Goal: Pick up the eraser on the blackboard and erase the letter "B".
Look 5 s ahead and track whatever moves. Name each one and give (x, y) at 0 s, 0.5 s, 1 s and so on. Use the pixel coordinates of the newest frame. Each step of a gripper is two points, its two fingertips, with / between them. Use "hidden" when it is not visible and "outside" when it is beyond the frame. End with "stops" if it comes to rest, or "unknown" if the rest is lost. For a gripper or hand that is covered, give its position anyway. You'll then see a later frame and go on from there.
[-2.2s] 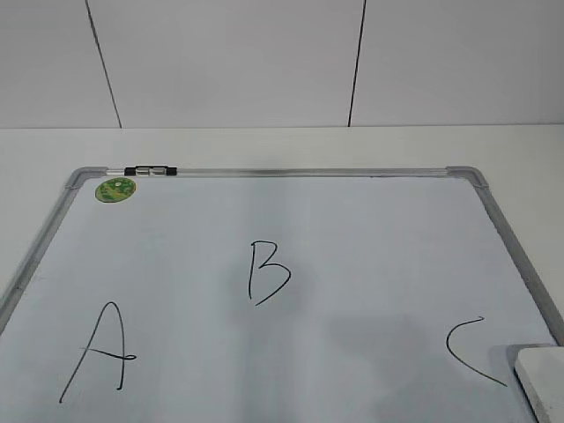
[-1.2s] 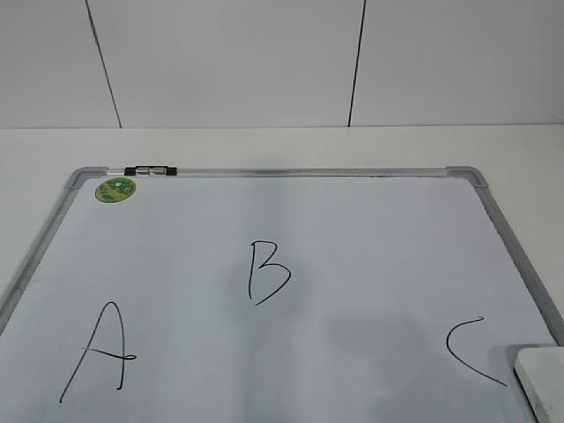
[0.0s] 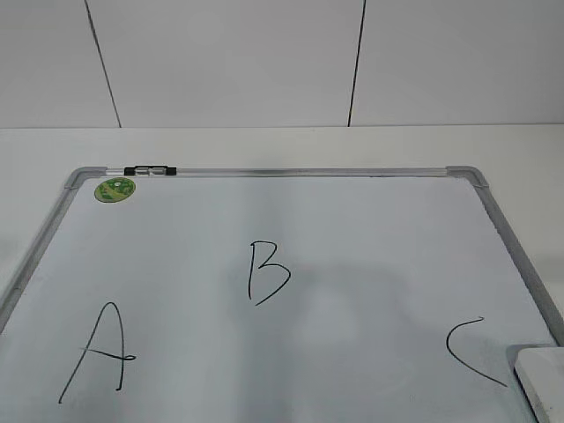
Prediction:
left gripper: outside outside (7, 246)/(0, 246) (24, 261)/(4, 262) (30, 268)/(4, 268) (30, 268)/(4, 269) (30, 269)/(3, 270) (29, 271)/(3, 272) (29, 274)/(6, 275) (28, 275)/(13, 275) (28, 276)/(14, 276)

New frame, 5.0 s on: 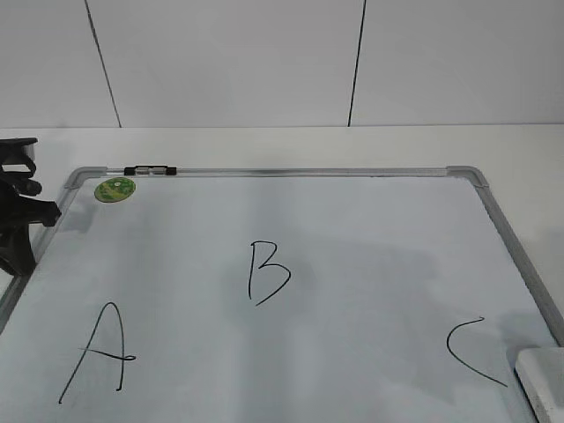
white board eraser: (562, 407) (562, 407) (562, 407) (562, 407) (562, 407) (562, 388) (562, 363) (514, 326) (374, 266) (312, 268) (274, 290)
right gripper: outside (562, 418)/(562, 412) (558, 419)/(562, 413) (548, 421)/(562, 415) (537, 421)/(562, 417) (537, 400)/(562, 393) (539, 369)/(562, 361) (488, 328)/(520, 317) (342, 269)/(399, 254) (278, 273)/(339, 252) (239, 298)/(299, 269)

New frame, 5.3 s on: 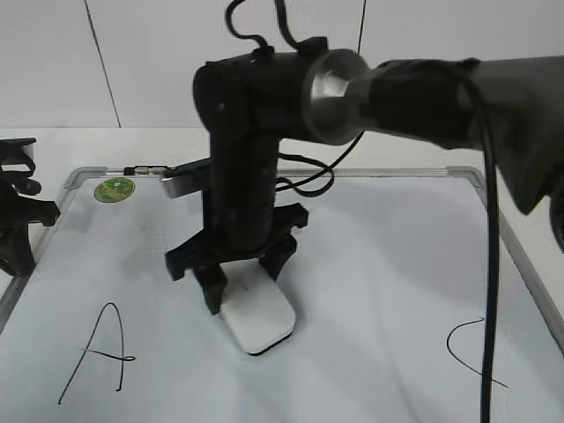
white board eraser: (249, 304) (243, 302) (316, 241) (321, 238) (225, 300) (293, 252) (332, 225) (345, 212) (421, 191) (494, 252) (517, 267)
right gripper: (214, 314)/(273, 279) (207, 310)/(267, 282) (285, 243)/(340, 230) (289, 241)/(343, 224) (190, 317)/(243, 278) (260, 259)/(314, 238) (301, 228)/(356, 215) (313, 215)/(369, 202) (385, 191)/(450, 180) (456, 250)/(527, 240) (481, 266)/(551, 259)

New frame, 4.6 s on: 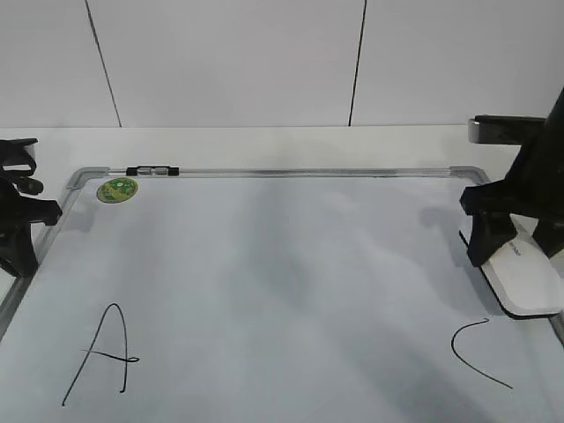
left gripper: (30, 277)/(16, 277) (31, 278)/(16, 278) (31, 278)/(16, 278) (32, 278)/(17, 278) (32, 278)/(17, 278) (32, 278)/(17, 278) (29, 271)/(5, 272) (14, 246)/(2, 247) (4, 230)/(0, 231) outside outside
right gripper: (476, 266)/(548, 257) (482, 266)/(552, 260) (481, 268)/(550, 262) (480, 270)/(548, 264) (476, 252)/(540, 249) (470, 210)/(526, 214) (489, 174)/(537, 180) (528, 128)/(553, 136) (555, 96)/(562, 106) outside outside

